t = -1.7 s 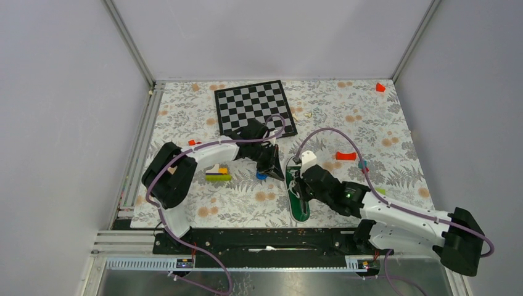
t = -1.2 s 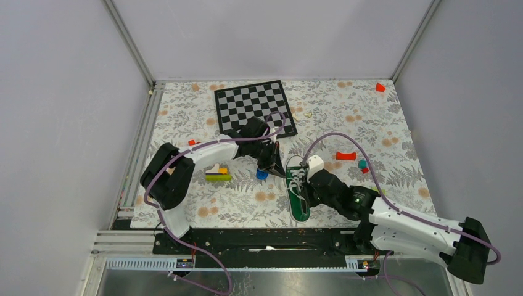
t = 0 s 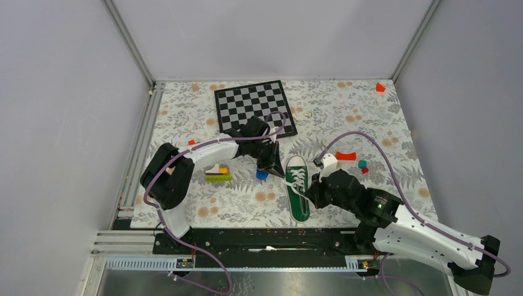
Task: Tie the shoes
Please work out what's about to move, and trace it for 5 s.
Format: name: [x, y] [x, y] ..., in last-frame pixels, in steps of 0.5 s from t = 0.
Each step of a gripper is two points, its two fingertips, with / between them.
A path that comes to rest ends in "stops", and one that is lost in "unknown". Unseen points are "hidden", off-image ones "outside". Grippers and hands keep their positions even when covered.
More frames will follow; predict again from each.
robot's right gripper: [305, 193]/[305, 193] [304, 199]/[304, 199] [301, 196]/[301, 196] [304, 192]/[304, 192] [305, 195]/[305, 195] [299, 197]/[299, 197] [297, 187]/[297, 187] [291, 186]/[291, 186] [294, 189]/[294, 189] [298, 185]/[298, 185] [298, 180]/[298, 180]

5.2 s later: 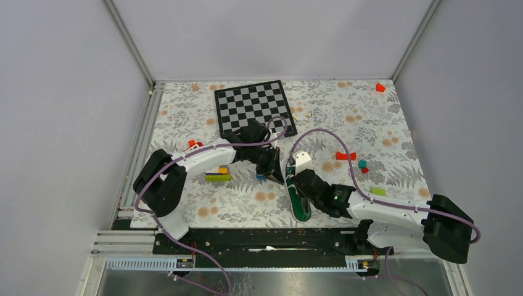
robot's right gripper: [298, 178]/[298, 178] [298, 183]/[304, 180] [293, 185]/[305, 178] [297, 185]/[309, 178] [287, 188]/[296, 182] [290, 186]/[290, 186] [298, 179]/[298, 179] [302, 180]/[303, 180] [301, 182]/[306, 179] stops

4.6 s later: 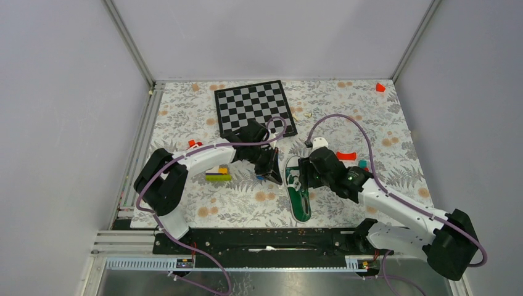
robot's left gripper: [282, 183]/[282, 183] [281, 184]/[281, 184] [280, 184]/[280, 184] [278, 190]/[278, 190] [273, 180]/[276, 180] [276, 169]/[287, 173] [293, 155]/[302, 165] [296, 164]/[303, 173] [296, 173]/[302, 180] [298, 180]/[298, 180] [296, 178]/[296, 178]
robot's right gripper: [300, 179]/[313, 175] [301, 179]/[307, 178] [300, 180]/[300, 180] [302, 181]/[302, 181] [300, 178]/[300, 178] [302, 179]/[302, 179] [302, 179]/[302, 179] [302, 179]/[302, 179] [302, 178]/[302, 178] [303, 178]/[308, 176] [302, 179]/[307, 177]

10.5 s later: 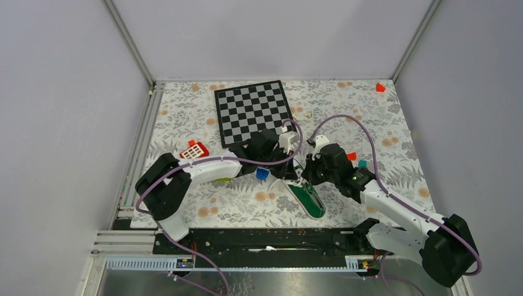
robot's right gripper: [303, 174]/[303, 174] [304, 177]/[304, 177] [302, 178]/[302, 178] [306, 179]/[314, 178] [309, 191]/[318, 191] [311, 199]/[311, 199] [301, 195]/[313, 197] [307, 177]/[308, 178] [299, 178]/[301, 178] [297, 172]/[304, 173] [296, 168]/[297, 168]

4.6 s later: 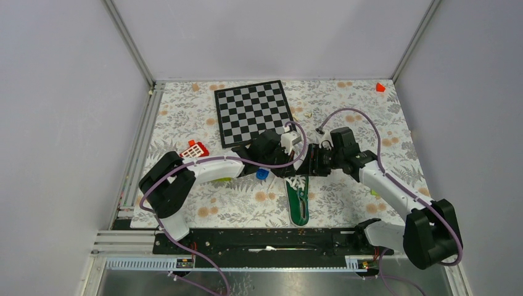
robot's right gripper: [297, 172]/[303, 173] [296, 168]/[296, 168] [300, 167]/[300, 167] [298, 166]/[304, 167] [295, 169]/[300, 169] [295, 172]/[297, 172] [301, 170]/[301, 170] [306, 173]/[306, 173] [311, 176]/[311, 176] [313, 185]/[313, 185] [314, 191]/[314, 191]

